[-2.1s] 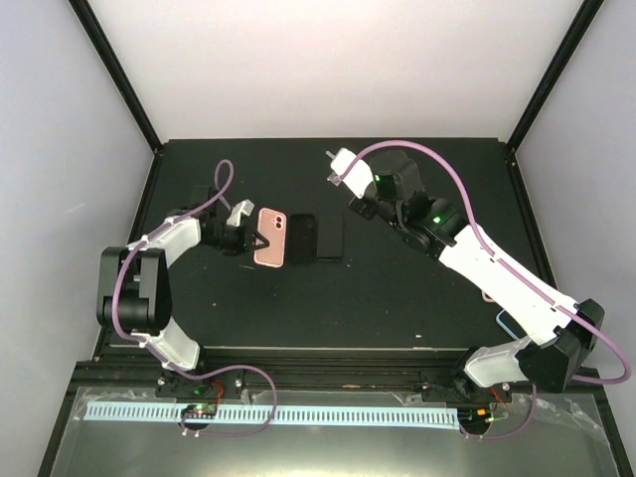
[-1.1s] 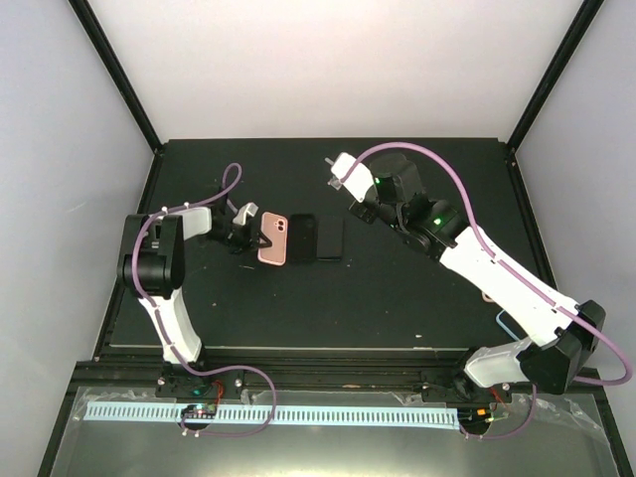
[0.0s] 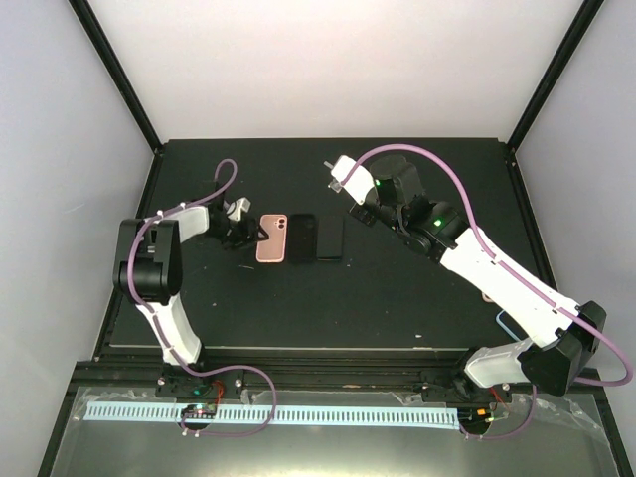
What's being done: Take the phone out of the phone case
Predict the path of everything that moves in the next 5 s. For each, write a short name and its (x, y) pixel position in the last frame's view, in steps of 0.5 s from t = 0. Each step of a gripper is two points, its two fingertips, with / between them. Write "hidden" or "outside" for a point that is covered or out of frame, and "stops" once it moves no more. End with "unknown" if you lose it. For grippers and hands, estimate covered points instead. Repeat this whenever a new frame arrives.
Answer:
silver-edged phone: (352, 184) (350, 181) (329, 168) (311, 175) (293, 183) (287, 183) (285, 187) (283, 186) (290, 189) (309, 202) (317, 210)
left gripper: (269, 236)/(262, 240) (262, 202)/(258, 207) (267, 173)/(264, 179) (273, 172)/(270, 179) (280, 172)/(277, 179) (284, 180)/(281, 183) (284, 184)/(281, 186) (282, 183)/(279, 185) (289, 187)/(286, 189) (307, 200)/(304, 202) (315, 208)/(312, 207)
right gripper: (351, 201)/(356, 197) (350, 199)/(355, 195) (330, 188)/(335, 186) (312, 197)/(316, 196) (294, 206)/(298, 206) (286, 205)/(290, 207) (293, 198)/(297, 201) (302, 209)/(313, 216) (314, 210)/(329, 218) (323, 209)/(332, 193) (323, 208)/(328, 203)

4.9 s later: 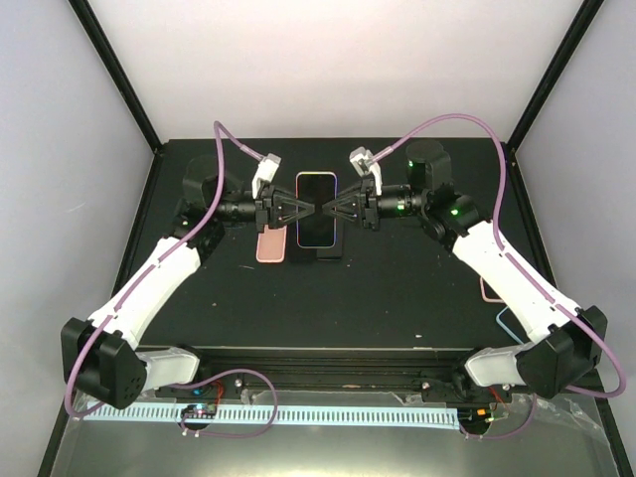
silver-edged phone: (316, 210) (321, 213) (339, 210) (352, 225) (357, 229) (358, 231) (356, 233) stops
left gripper: (315, 208)/(312, 209) (315, 209)/(309, 196) (309, 195)/(297, 179) (299, 186)/(299, 177) (298, 186)/(300, 180) (299, 186)/(302, 181) (300, 186)/(303, 181) (301, 186)/(304, 181) (300, 187)/(303, 182) (296, 191)/(299, 185) (292, 190)/(295, 184)
right gripper: (322, 208)/(327, 203) (327, 210)/(331, 208) (345, 208)/(349, 208) (358, 211)/(363, 217) (364, 217)/(368, 222) (365, 222)/(369, 225) (362, 224)/(366, 227) (361, 226)/(366, 229) (361, 234)/(366, 223) (373, 219)/(369, 207) (383, 219)/(385, 209)

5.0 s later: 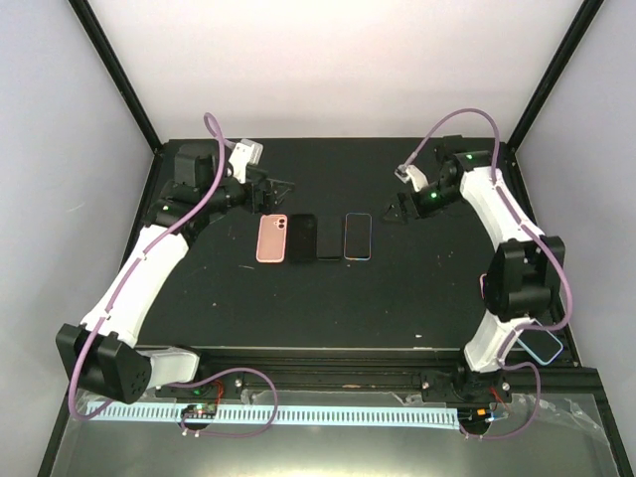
phone with light blue case: (530, 333) (530, 333) (530, 333) (530, 333) (530, 333) (529, 333) (527, 332) (507, 301) (456, 267) (415, 259) (394, 261)
left gripper: (292, 190)/(295, 184) (293, 189)/(296, 183) (295, 187)/(298, 181) (297, 185)/(300, 180) (297, 185)/(300, 180) (297, 185)/(300, 180) (297, 185)/(300, 180) (298, 187)/(301, 182) (306, 205)/(307, 201) (329, 226)/(328, 222) (353, 244)/(350, 241)
right gripper: (384, 219)/(386, 209) (432, 252)/(437, 247) (478, 292)/(484, 286) (507, 318)/(514, 312) (511, 325)/(518, 319) (511, 327)/(517, 321) (510, 326)/(516, 321) (491, 300)/(496, 295) (444, 277)/(447, 271) (407, 278)/(409, 271) (389, 281)/(391, 274)

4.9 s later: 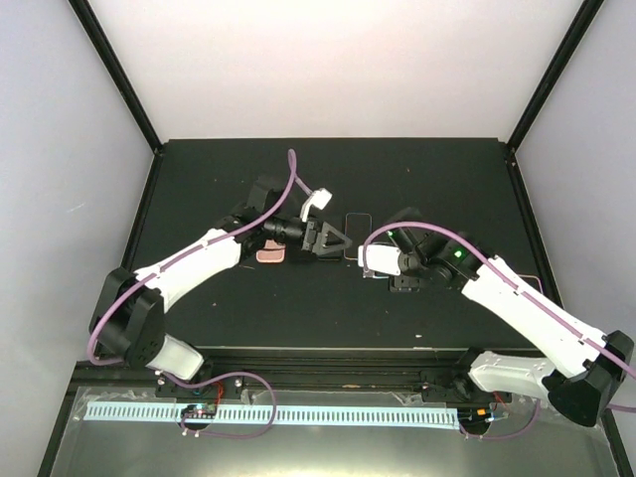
phone with light blue case: (396, 261) (383, 261) (378, 259) (377, 254) (364, 223) (331, 160) (317, 128) (328, 140) (333, 143) (337, 147) (347, 156)
left gripper: (352, 242)/(349, 240) (364, 253)/(361, 249) (367, 257)/(364, 254) (363, 252)/(360, 249) (343, 230)/(340, 231) (309, 179)/(306, 181) (295, 157)/(294, 161) (306, 166)/(304, 170) (310, 171)/(308, 174) (315, 176)/(312, 176) (315, 187)/(312, 180)
right gripper: (391, 281)/(393, 274) (383, 282)/(385, 275) (379, 281)/(381, 274) (378, 278)/(380, 270) (378, 234)/(381, 226) (380, 154)/(385, 162) (367, 125)/(371, 130) (361, 127)/(365, 132) (360, 129)/(364, 133) (359, 131)/(363, 134) (369, 140)/(373, 143)

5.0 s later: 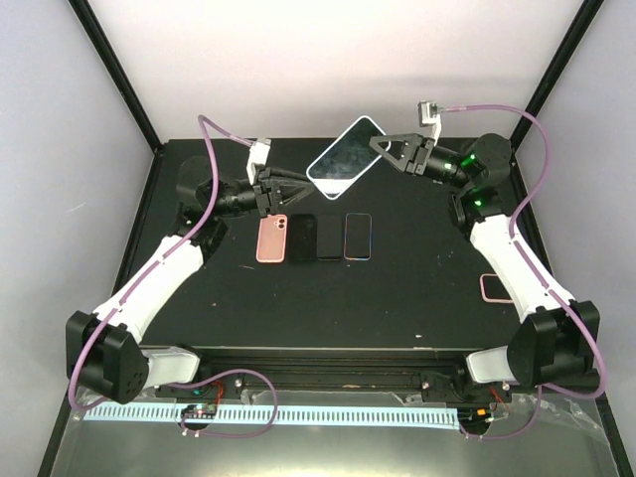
phone with light blue case: (348, 157) (353, 167) (354, 168) (353, 179) (352, 187) (353, 190) (353, 195) (354, 195) (351, 198) (350, 203) (348, 202)
left gripper: (315, 188)/(312, 180) (316, 189)/(314, 182) (316, 189)/(315, 183) (313, 184)/(315, 178) (310, 190)/(313, 182) (311, 213)/(315, 200) (314, 217)/(318, 207) (314, 218)/(317, 211) (313, 218)/(319, 209) (314, 220)/(319, 207) (329, 220)/(325, 208)
right gripper: (370, 141)/(374, 144) (375, 150)/(379, 152) (377, 151)/(381, 154) (376, 159)/(380, 162) (373, 166)/(377, 168) (372, 170)/(376, 172) (372, 173)/(376, 175) (374, 173)/(378, 175) (370, 176)/(374, 178) (366, 180)/(370, 182) (364, 180)/(368, 182)

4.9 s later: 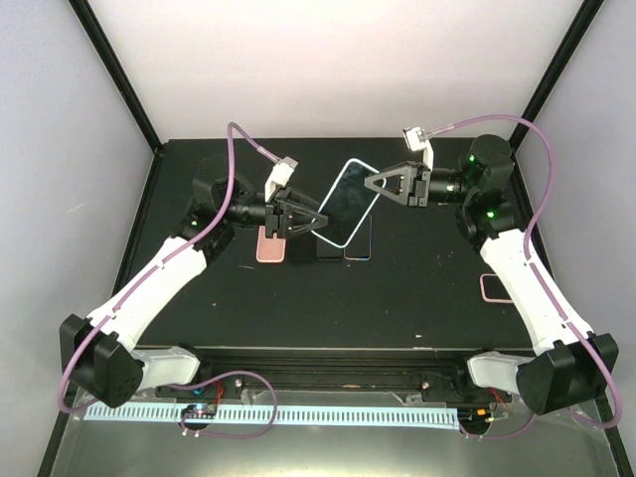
phone with light blue case: (348, 203) (348, 200) (354, 198) (356, 194) (357, 191) (359, 190) (359, 191) (359, 192) (358, 194) (352, 198) (346, 203)
left gripper: (328, 221)/(324, 208) (334, 214)/(329, 210) (334, 211)/(330, 206) (317, 206)/(318, 197) (317, 216)/(319, 207) (321, 219)/(323, 212) (321, 220)/(323, 211) (321, 220)/(323, 211) (322, 220)/(324, 214) (319, 222)/(321, 213) (317, 224)/(319, 213)
right gripper: (365, 181)/(369, 183) (362, 178)/(366, 180) (357, 177)/(361, 179) (359, 174)/(363, 176) (361, 170)/(365, 172) (363, 169)/(367, 171) (362, 170)/(366, 172) (362, 172)/(366, 174) (361, 174)/(365, 176) (355, 179)/(359, 181) (349, 184)/(353, 186)

